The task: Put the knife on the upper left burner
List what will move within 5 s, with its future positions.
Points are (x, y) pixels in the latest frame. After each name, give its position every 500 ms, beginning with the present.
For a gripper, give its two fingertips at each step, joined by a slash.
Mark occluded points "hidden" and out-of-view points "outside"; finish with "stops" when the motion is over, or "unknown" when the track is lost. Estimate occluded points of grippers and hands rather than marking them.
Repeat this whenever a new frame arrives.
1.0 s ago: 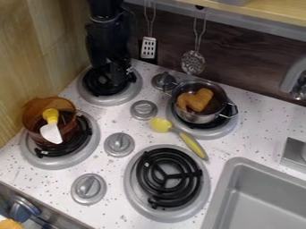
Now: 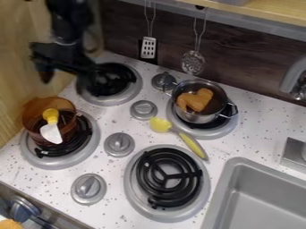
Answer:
toy knife with yellow handle and white blade: (51, 127) (51, 127) (51, 127) (51, 127) (51, 127) (51, 127) (48, 128) (41, 122) (46, 112) (68, 95) (89, 79)
black robot gripper: (45, 83)/(81, 94) (24, 97)/(60, 102) (26, 102)/(62, 105) (33, 108)/(60, 111) (34, 114)/(64, 115) (37, 123)/(64, 124) (43, 124)/(62, 125) (36, 119)/(55, 120) (41, 108)/(60, 109) (62, 90)/(80, 92) (84, 72)/(101, 75)

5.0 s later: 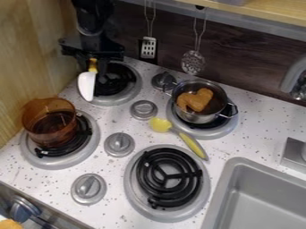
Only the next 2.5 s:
toy knife with yellow handle and white blade: (89, 79) (95, 82) (101, 85) (106, 87) stops
black robot gripper: (84, 72)/(101, 75) (89, 75)/(106, 77) (94, 77)/(111, 79) (99, 80)/(116, 81) (86, 74)/(113, 78) (76, 78)/(109, 83)

